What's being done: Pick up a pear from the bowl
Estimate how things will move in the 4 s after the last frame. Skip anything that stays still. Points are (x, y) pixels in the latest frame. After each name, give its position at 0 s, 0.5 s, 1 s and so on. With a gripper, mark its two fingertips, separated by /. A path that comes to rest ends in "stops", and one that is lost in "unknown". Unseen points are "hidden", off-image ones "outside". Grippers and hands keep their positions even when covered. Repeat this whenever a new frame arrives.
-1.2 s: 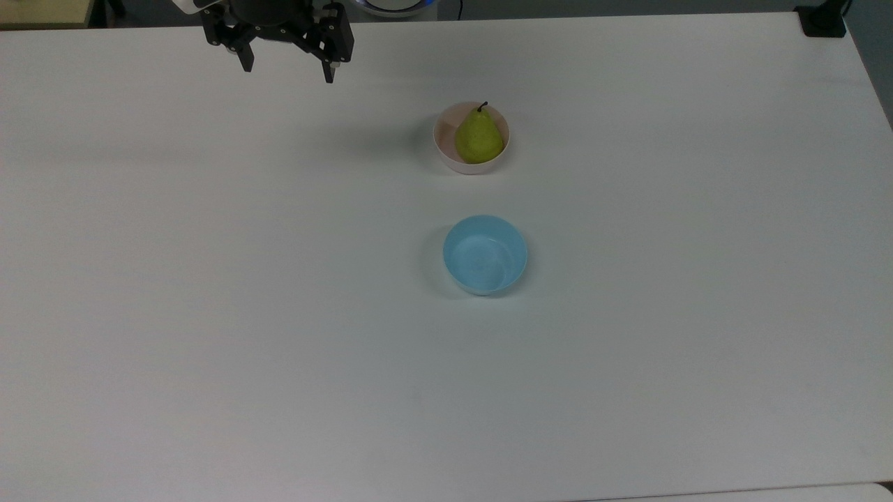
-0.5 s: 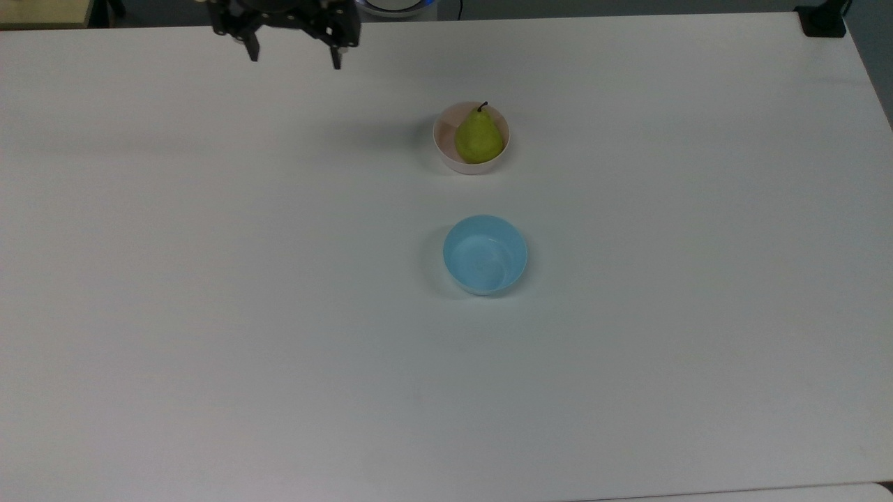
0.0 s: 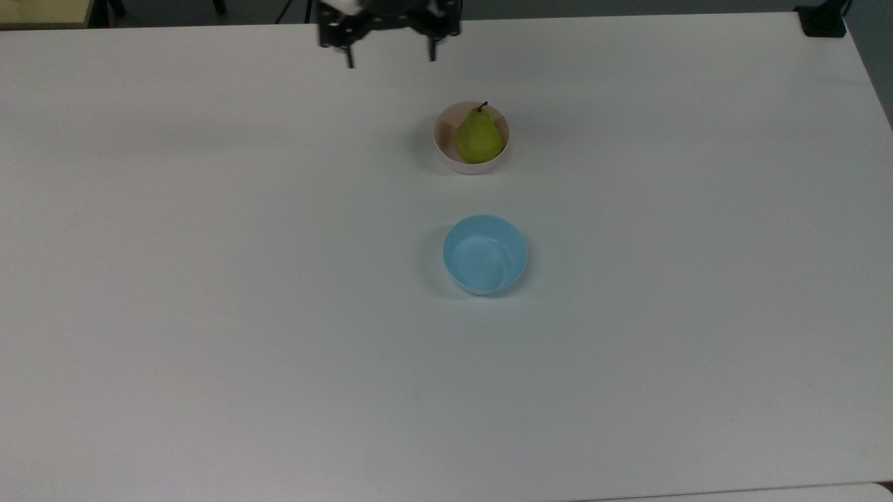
green pear: (479, 137) (479, 137) (479, 137) (479, 137) (467, 133) (408, 116) (347, 153) (346, 193) (346, 202)
gripper: (358, 62)/(430, 55) (431, 88)/(490, 70) (448, 133)/(497, 114) (457, 147)/(495, 132) (457, 136)/(495, 123) (385, 117)/(431, 109) (321, 158)/(366, 153) (325, 188)/(367, 183) (311, 187)/(371, 184)

